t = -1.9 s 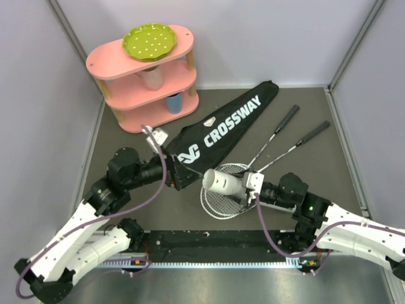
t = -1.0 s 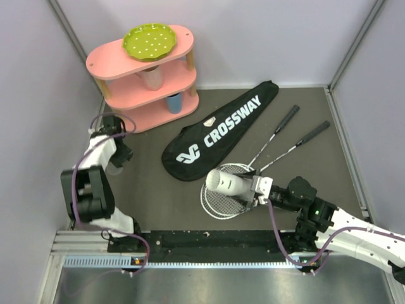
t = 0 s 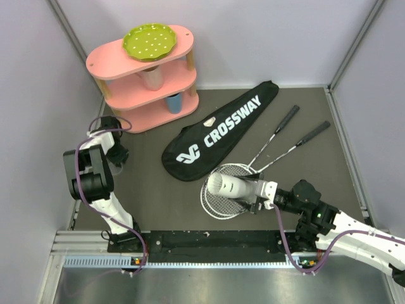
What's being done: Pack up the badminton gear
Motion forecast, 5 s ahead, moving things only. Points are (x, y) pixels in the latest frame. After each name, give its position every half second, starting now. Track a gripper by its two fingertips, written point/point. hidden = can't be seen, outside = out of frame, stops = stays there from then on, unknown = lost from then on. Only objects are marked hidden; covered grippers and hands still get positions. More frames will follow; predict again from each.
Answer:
clear plastic tube lid: (116, 168) (130, 168) (174, 158) (201, 173) (208, 179) (210, 180) (212, 181) (214, 181) (217, 181) (219, 174) (220, 167)
robot's left gripper: (120, 166)/(123, 163) (130, 166)/(130, 166) (184, 156)/(184, 156) (203, 179)/(203, 179) (208, 183)/(208, 183) (213, 186)/(213, 186) (217, 188)/(217, 188) (221, 188)/(221, 188) (224, 188)/(222, 192) (227, 182)/(225, 188) (236, 171)/(236, 177)
robot's right gripper: (228, 195)/(233, 178) (228, 194)/(234, 177) (227, 189)/(233, 172) (226, 190)/(230, 173) (225, 193)/(228, 175) (224, 193)/(228, 175) (226, 195)/(230, 177) (224, 194)/(228, 176) (223, 196)/(227, 176) (222, 194)/(227, 174) (222, 183)/(228, 166)

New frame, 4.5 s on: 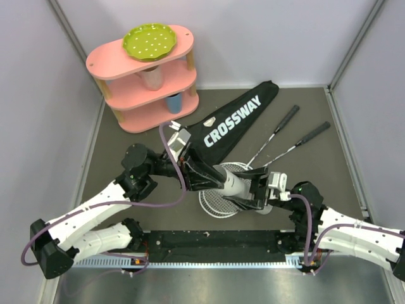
white shuttlecock tube: (243, 189) (244, 188) (244, 186) (247, 182) (251, 173) (256, 165) (253, 158) (241, 166) (238, 170) (166, 160) (133, 167)
clear plastic tube lid: (219, 174) (221, 167) (222, 160) (229, 148) (243, 130) (258, 112) (262, 95) (249, 103) (253, 109) (165, 105) hidden
robot's left gripper: (228, 181)/(226, 186) (236, 170)/(236, 177) (240, 167)/(240, 175) (244, 164)/(242, 177) (225, 149)/(227, 166) (216, 152)/(226, 163) (231, 169)/(242, 180) (238, 168)/(247, 180) (241, 164)/(250, 172) (157, 154)/(171, 152) (124, 159)/(139, 161)
robot's right gripper: (222, 193)/(227, 174) (222, 183)/(229, 166) (223, 180)/(230, 164) (226, 181)/(234, 164) (236, 184)/(245, 166) (237, 172)/(247, 158) (245, 123)/(260, 120) (236, 131)/(250, 130) (239, 133)/(252, 133) (260, 142)/(278, 140) (258, 156)/(272, 152)

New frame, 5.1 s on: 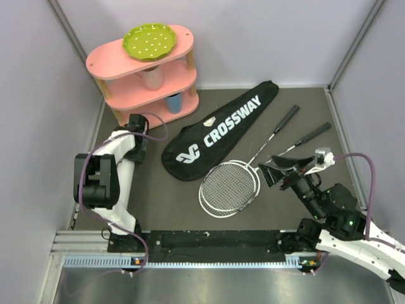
white shuttlecock tube: (127, 171) (123, 170) (120, 170) (118, 173) (115, 177) stops
clear plastic tube lid: hidden hidden (120, 123) (122, 126) (124, 132) hidden hidden hidden hidden hidden hidden
robot's left gripper: (119, 161)/(133, 164) (110, 166)/(127, 170) (107, 165)/(127, 170) (109, 172)/(125, 176) (107, 174)/(125, 179) (106, 172)/(127, 177) (115, 150)/(137, 151) (170, 129)/(189, 135) (168, 125)/(187, 127) (171, 140)/(188, 141) (184, 134)/(197, 136)
robot's right gripper: (259, 161)/(272, 155) (272, 171)/(284, 164) (268, 176)/(281, 168) (267, 179)/(278, 170) (266, 180)/(276, 171) (265, 180)/(276, 171) (249, 179)/(262, 170) (227, 160)/(246, 157) (211, 130)/(229, 135) (209, 137)/(226, 142) (212, 145)/(229, 148)

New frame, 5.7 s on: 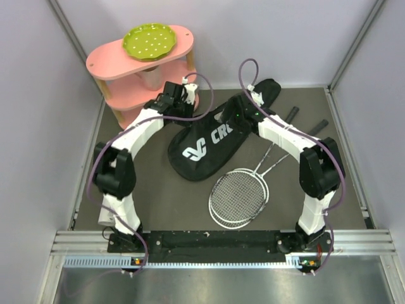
black Crossway racket bag: (219, 133) (218, 127) (220, 132) (219, 135) (217, 140) (217, 141) (217, 141) (218, 142) (218, 141) (217, 136) (217, 142)
robot's left gripper: (192, 123)/(192, 123) (198, 122)/(198, 122) (202, 125)/(202, 125) (205, 126)/(205, 126) (191, 119)/(207, 126) (207, 122)/(220, 126) (212, 116)/(222, 116) (223, 115)/(223, 116) (221, 115)/(221, 115) (221, 114)/(221, 114) (218, 120)/(222, 121)
robot's right gripper: (221, 121)/(237, 130) (230, 110)/(245, 121) (231, 107)/(245, 117) (233, 113)/(234, 114) (228, 121)/(228, 121) (223, 127)/(223, 127) (223, 129)/(223, 129) (225, 132)/(225, 132) (222, 124)/(229, 126) (222, 126)/(229, 128) (221, 132)/(221, 132)

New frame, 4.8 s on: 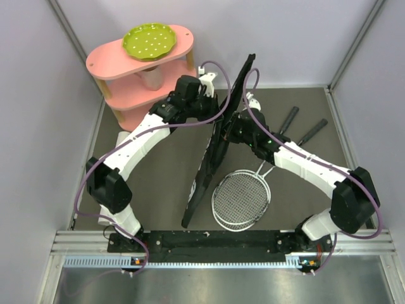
black Crossway racket bag: (218, 141) (216, 144) (216, 144) (214, 147) (212, 149) (209, 148) (208, 150) (208, 150) (206, 150) (207, 147) (212, 145)
first white badminton racket: (254, 173) (254, 173) (254, 173) (254, 173) (254, 173) (254, 173) (254, 173) (254, 173) (255, 168) (263, 146) (275, 102)
robot's left gripper: (221, 117)/(222, 117) (216, 126)/(225, 129) (221, 132)/(222, 132) (218, 124)/(218, 124) (219, 132)/(219, 132) (218, 129)/(218, 129) (217, 130)/(217, 130) (218, 131)/(218, 131) (216, 131)/(216, 131) (211, 128)/(211, 128) (217, 131)/(217, 131)
robot's right gripper: (220, 131)/(220, 131) (222, 134)/(222, 134) (225, 133)/(225, 133) (233, 140)/(233, 140) (227, 140)/(244, 143) (269, 143)/(284, 153) (269, 149)/(274, 153) (268, 148)/(273, 151) (271, 151)/(271, 151) (280, 118)/(280, 118) (289, 72)/(289, 72)

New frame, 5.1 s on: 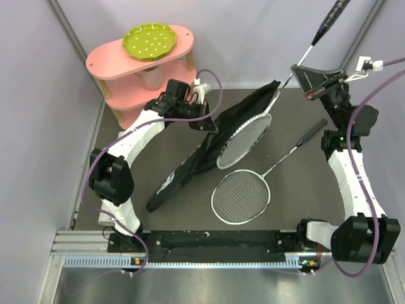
black Crossway racket bag: (213, 145) (213, 145) (218, 143) (227, 138) (228, 133) (225, 136) (221, 149) (219, 154) (223, 140) (223, 147) (222, 155)
first white badminton racket: (277, 94) (280, 78) (277, 78) (260, 102) (241, 125) (232, 137) (222, 147) (221, 155) (226, 148) (224, 152) (223, 157)
robot's left gripper: (217, 131)/(217, 131) (219, 132)/(219, 132) (220, 132)/(220, 132) (225, 126)/(225, 126) (225, 119)/(225, 119) (226, 120)/(226, 120) (228, 129)/(228, 129) (230, 124)/(230, 124) (231, 122)/(231, 122) (237, 127)/(237, 127) (238, 131)/(238, 131)
robot's right gripper: (294, 65)/(294, 65) (300, 41)/(300, 41) (302, 41)/(302, 41) (261, 90)/(261, 90) (243, 122)/(243, 122) (231, 122)/(231, 122) (227, 134)/(227, 134) (227, 143)/(231, 145) (241, 129)/(245, 132) (232, 121)/(232, 121) (232, 126)/(235, 128)

